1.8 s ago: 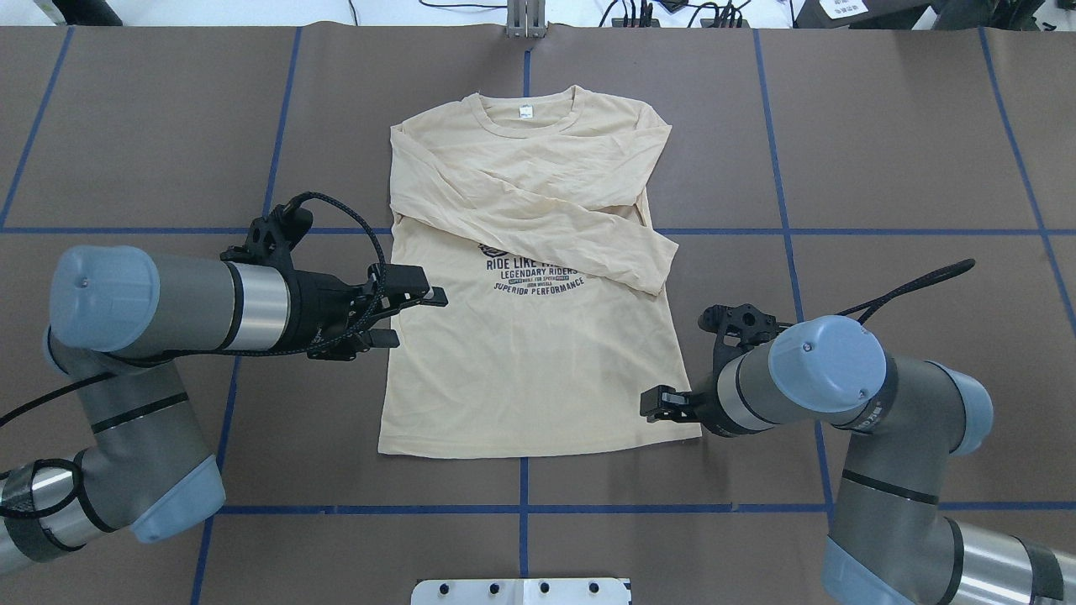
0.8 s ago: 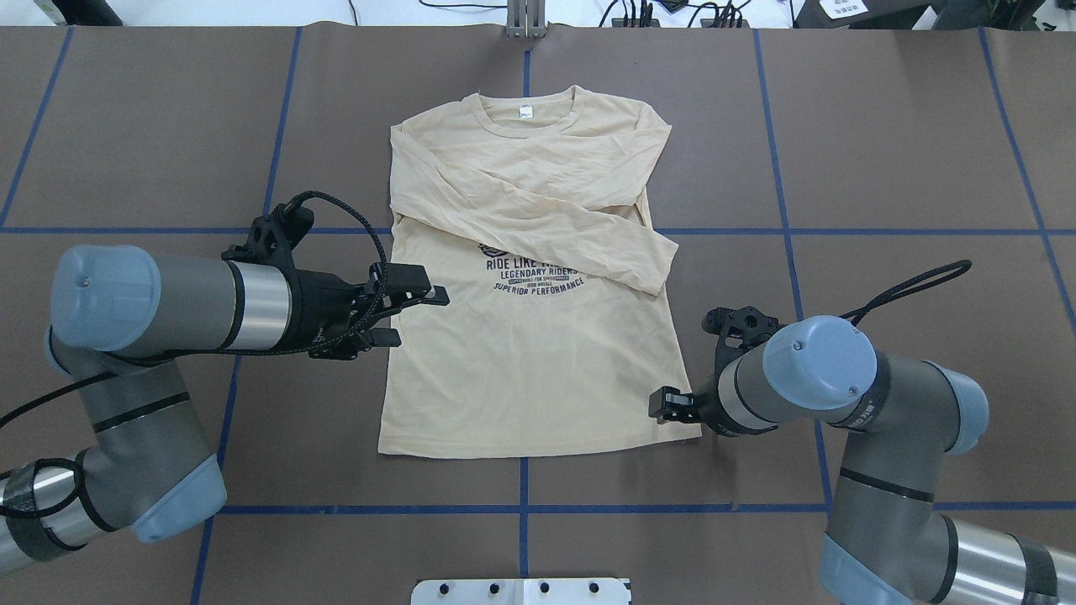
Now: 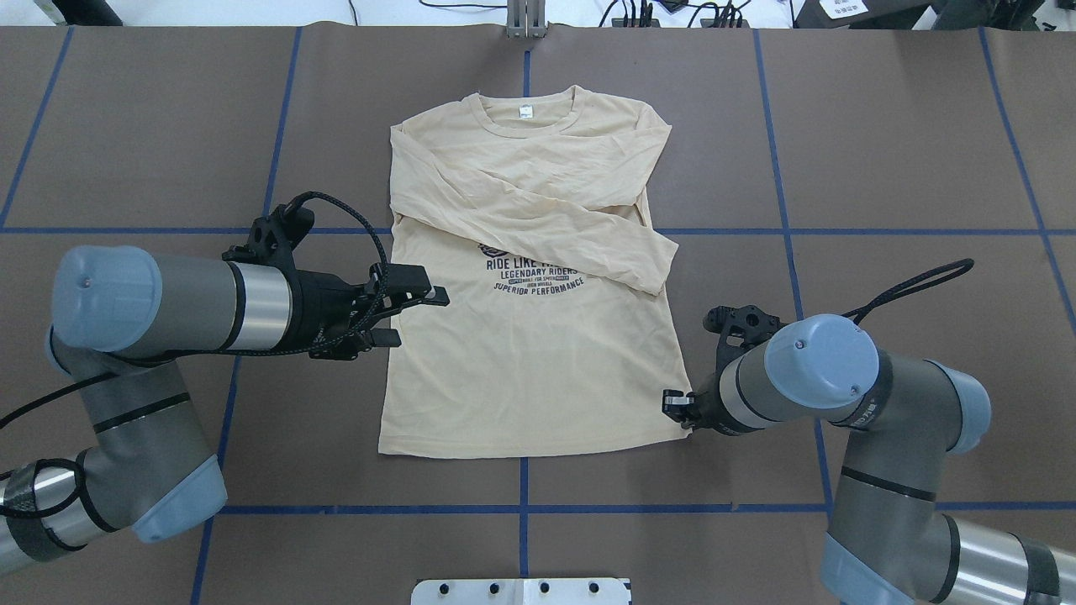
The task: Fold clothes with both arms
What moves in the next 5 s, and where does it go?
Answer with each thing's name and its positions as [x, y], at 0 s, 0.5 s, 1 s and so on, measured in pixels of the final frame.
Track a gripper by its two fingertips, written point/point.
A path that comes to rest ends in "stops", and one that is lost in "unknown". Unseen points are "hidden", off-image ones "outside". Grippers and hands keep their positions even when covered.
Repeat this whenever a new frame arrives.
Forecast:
robot's left gripper: [401, 335]/[445, 298] [404, 342]/[447, 303] [413, 408]/[463, 372] [391, 437]/[450, 412] [371, 429]/[431, 412] [361, 431]/[421, 417] [364, 434]/[418, 422] [367, 434]/[415, 423] [374, 434]/[410, 426] stops

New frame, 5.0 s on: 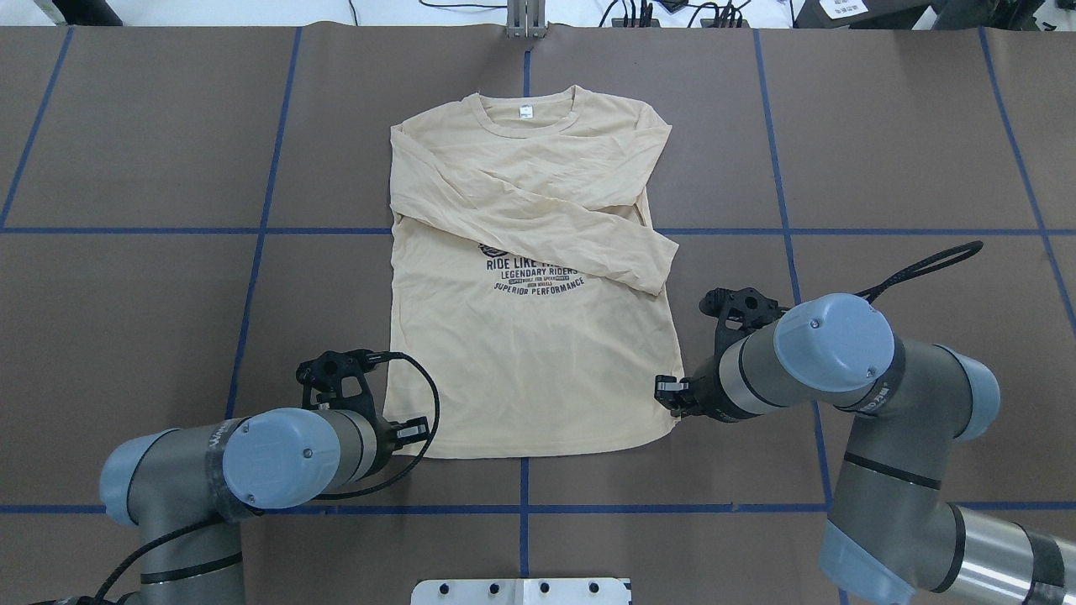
cream long-sleeve shirt: [530, 279] [530, 279] [530, 279] [534, 290] [543, 314] [544, 331] [545, 327] [544, 302] [543, 254] [545, 243] [543, 238]
robot's left gripper: [380, 439]/[412, 432] [398, 436]/[399, 436] [399, 431]/[399, 431] [399, 441]/[400, 440] [404, 484]/[405, 484] [401, 516]/[401, 516] [412, 472]/[413, 471] [393, 363]/[394, 362] [363, 292]/[364, 292] [369, 265]/[369, 265] [356, 226]/[357, 226]
robot's right gripper: [675, 409]/[676, 409] [675, 410]/[676, 410] [675, 415]/[675, 415] [689, 441]/[690, 442] [705, 480]/[706, 480] [708, 485]/[709, 485] [703, 429]/[704, 429] [701, 337]/[702, 337] [719, 262]/[720, 263] [722, 218]/[723, 218] [710, 190]/[711, 191]

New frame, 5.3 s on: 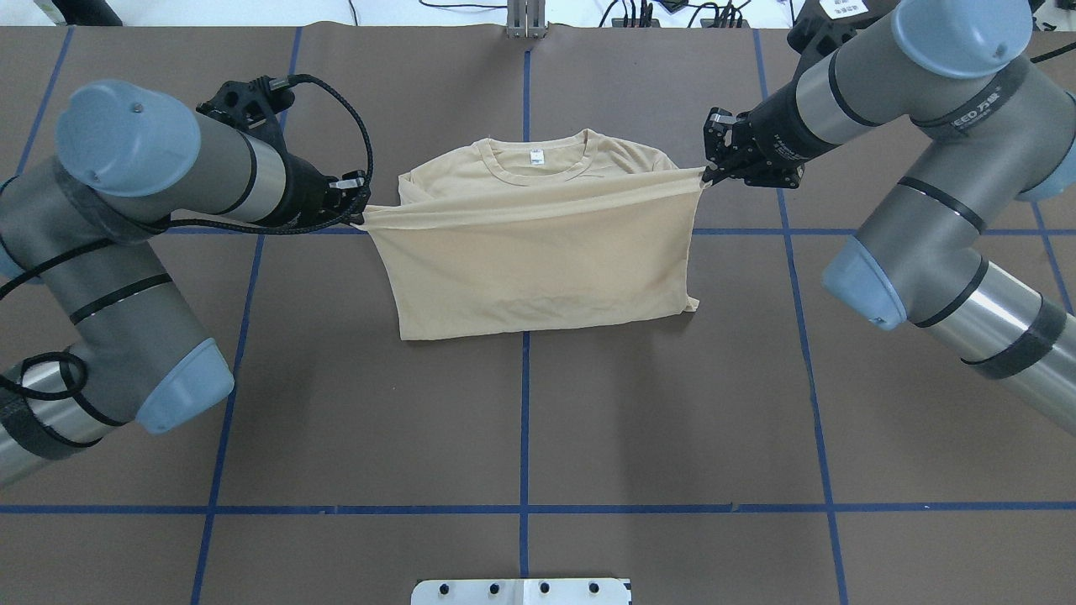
robot's left gripper: [357, 217]/[357, 217] [366, 209]/[366, 209] [369, 193]/[370, 193] [381, 181]/[381, 181] [383, 180]/[383, 180] [395, 178]/[395, 177] [399, 173]/[400, 173] [399, 171]/[400, 171] [396, 165]/[397, 165] [394, 156]/[395, 156] [392, 145]/[392, 144]
robot's right gripper: [707, 177]/[708, 178] [706, 170]/[707, 171] [700, 166]/[701, 167] [702, 170]/[702, 170] [692, 170]/[693, 171] [682, 170]/[682, 170] [667, 167]/[668, 168] [675, 145]/[676, 145] [688, 131]/[688, 132] stops

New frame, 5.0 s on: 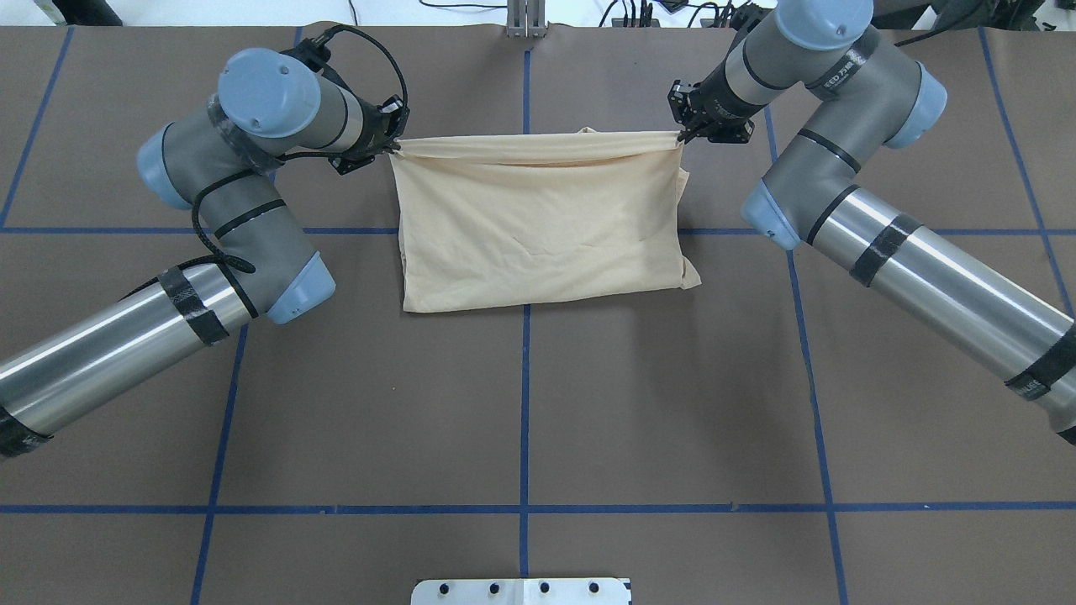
cream long-sleeve shirt: [541, 218] [541, 218] [543, 221] [543, 222] [543, 222] [543, 222] [543, 222] [541, 222] [535, 231] [524, 249] [519, 308]
robot's left gripper: [391, 145]/[392, 144] [390, 149]/[391, 148] [392, 151]/[398, 145] [374, 163]/[410, 129] [378, 158]/[420, 117] [382, 153]/[425, 111] [382, 152]/[425, 110] [376, 156]/[419, 114] [375, 157]/[418, 115] [373, 156]/[416, 114] [366, 159]/[409, 117]
robot's right gripper: [682, 137]/[683, 138] [682, 139]/[683, 139] [671, 135]/[691, 146] [659, 122]/[708, 150] [657, 162]/[708, 190] [658, 237]/[710, 260] [651, 263]/[702, 284] [646, 267]/[686, 286] [661, 280]/[664, 282] [634, 311]/[639, 314] [567, 427]/[571, 430]

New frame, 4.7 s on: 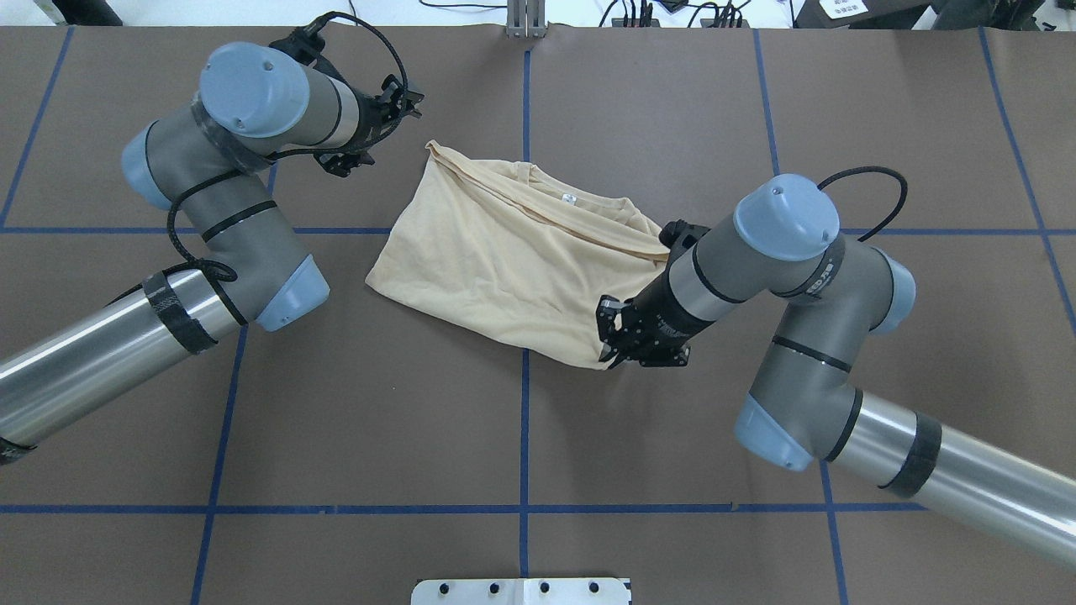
cream long-sleeve shirt: [519, 257] [518, 354] [518, 389] stops
robot's left gripper: [371, 156]/[414, 115] [361, 162]/[404, 120] [355, 164]/[399, 123] [360, 201]/[405, 159] [380, 309]/[424, 269] [366, 344]/[410, 307] [358, 339]/[399, 306] [359, 335]/[398, 304] [363, 318]/[396, 294] stops
robot's right gripper: [605, 357]/[609, 360] [542, 483]/[546, 486] [513, 511]/[542, 526] [530, 369]/[588, 409] [556, 296]/[612, 338] [563, 278]/[618, 320] stops

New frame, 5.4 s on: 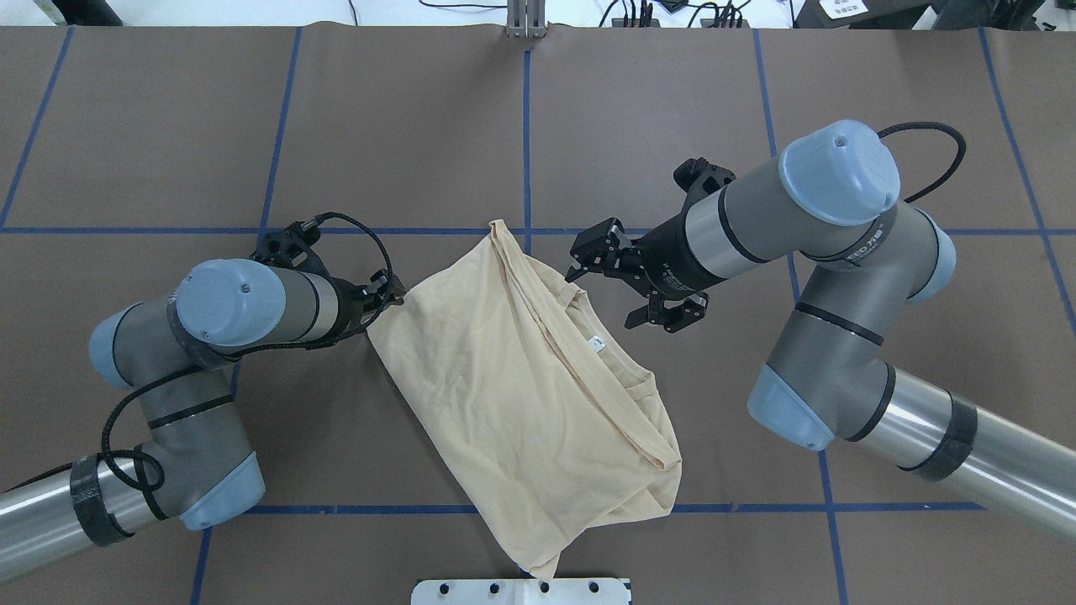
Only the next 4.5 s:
cream long-sleeve shirt: [523, 395] [523, 395] [524, 395] [524, 392] [512, 376] [493, 345] [489, 333] [484, 321] [481, 311] [481, 311]
robot's left gripper: [361, 324]/[397, 299] [363, 324]/[396, 300] [377, 316]/[388, 308] [380, 295]/[380, 295] [388, 223]/[389, 223] [420, 192]/[421, 192] [418, 176]/[419, 175] [405, 164]/[411, 158] [381, 168]/[419, 135] [330, 184]/[383, 152]
robot's right gripper: [570, 279]/[625, 320] [570, 279]/[625, 320] [572, 278]/[626, 320] [578, 269]/[632, 312] [594, 246]/[647, 290] [605, 239]/[657, 282] [609, 242]/[661, 284] [608, 240]/[661, 282] [595, 254]/[651, 285] [552, 309]/[616, 314]

